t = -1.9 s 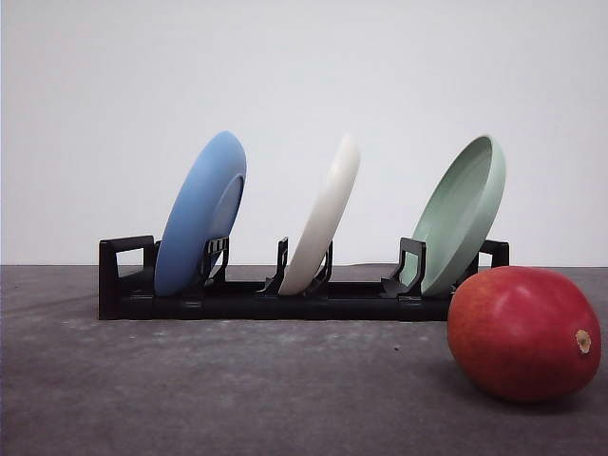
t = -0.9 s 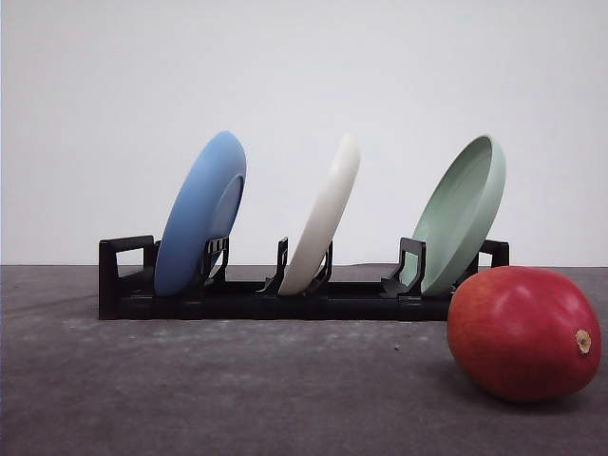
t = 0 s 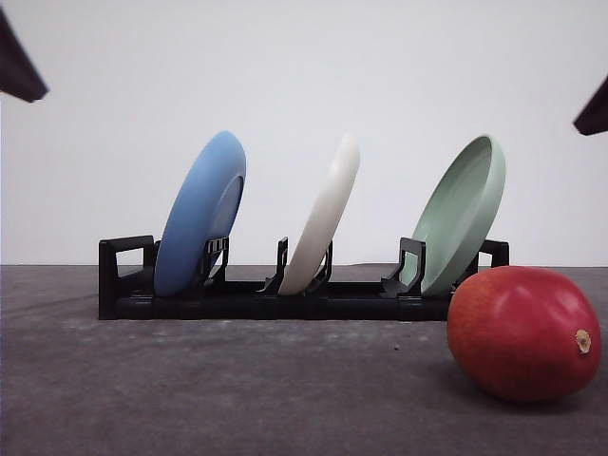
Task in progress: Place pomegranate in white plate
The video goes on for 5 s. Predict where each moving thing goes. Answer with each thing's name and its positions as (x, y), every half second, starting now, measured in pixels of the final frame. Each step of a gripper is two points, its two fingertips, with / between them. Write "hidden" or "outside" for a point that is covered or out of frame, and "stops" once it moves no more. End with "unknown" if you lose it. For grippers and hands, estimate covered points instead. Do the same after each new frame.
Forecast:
white plate: (321, 215) (321, 215) (321, 215) (321, 215) (321, 215) (321, 215) (320, 197) (309, 142) (304, 102) (244, 118) (168, 203)
robot's left gripper: (46, 84)/(46, 84) (77, 96)/(101, 86) (193, 68)/(218, 58) (292, 130)/(326, 127) (342, 183)/(377, 184) (366, 188)/(369, 188) (362, 162)/(363, 162) (343, 85)/(344, 85) outside (280, 20)/(281, 19) (179, 172)/(179, 172)
robot's right gripper: (571, 129)/(572, 130) (531, 111)/(567, 136) (540, 77)/(575, 105) (541, 74)/(576, 102) (541, 74)/(576, 102) (542, 75)/(577, 102) (545, 79)/(581, 104) stops

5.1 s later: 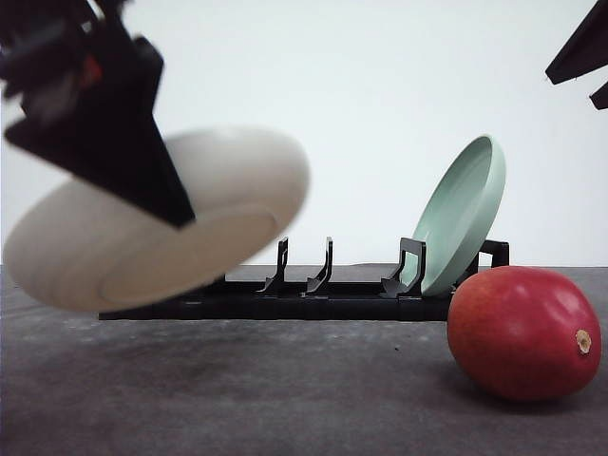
white plate: (157, 219) (202, 318) (210, 354) (212, 361) stops
robot's left gripper: (182, 196)/(182, 197) (198, 335)/(198, 337) (220, 320)/(213, 365) (238, 242)/(259, 260) (135, 137)/(174, 121) (23, 114)/(61, 96) outside/(16, 108) outside/(16, 108) outside/(17, 107) outside/(19, 106) outside/(22, 102)
robot's right gripper: (545, 79)/(581, 104) (544, 79)/(581, 104) (545, 79)/(581, 104) (545, 79)/(581, 104) (545, 79)/(581, 105) (551, 92)/(596, 129) (524, 190)/(605, 239) (468, 311)/(562, 350) (503, 331)/(593, 361) (464, 277)/(546, 278) (431, 305)/(513, 309)

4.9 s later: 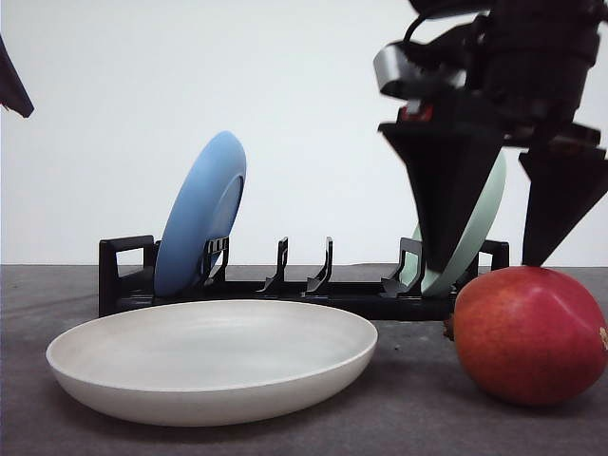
red pomegranate: (530, 336) (530, 336) (542, 339) (476, 267) (327, 266) (223, 292) (213, 312) (205, 311) stops
robot's left gripper: outside/(22, 102) outside/(22, 102) outside/(29, 95) outside/(31, 93) outside/(32, 92) outside/(33, 91) outside/(37, 86) outside/(37, 86) outside/(37, 86) outside/(32, 92) (3, 108)/(3, 108)
robot's right gripper: (429, 283)/(510, 290) (465, 361)/(533, 358) (486, 363)/(544, 361) (424, 280)/(473, 281) (237, 261)/(289, 254) (163, 309)/(229, 302) (132, 317)/(231, 308) (207, 214)/(291, 211) (392, 190)/(474, 194) (506, 154)/(579, 183) (536, 146)/(538, 146)

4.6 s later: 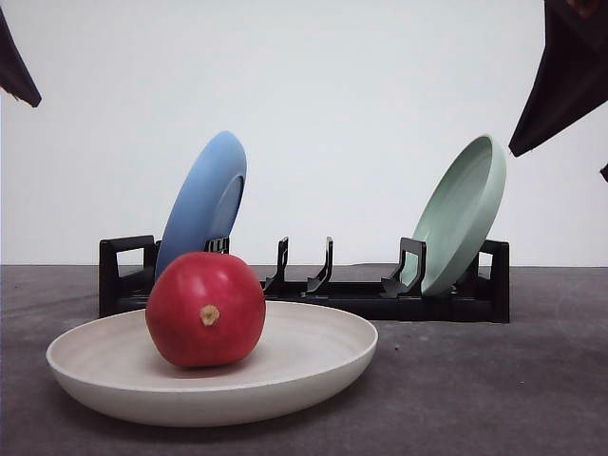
robot's left gripper: outside/(30, 94) outside outside outside outside stops
robot's right gripper: (512, 154)/(584, 182) (535, 141)/(537, 142) (529, 130)/(530, 130) (528, 130)/(530, 130) (528, 129)/(530, 130) (527, 127)/(529, 128) (570, 127)/(572, 127) outside outside stops

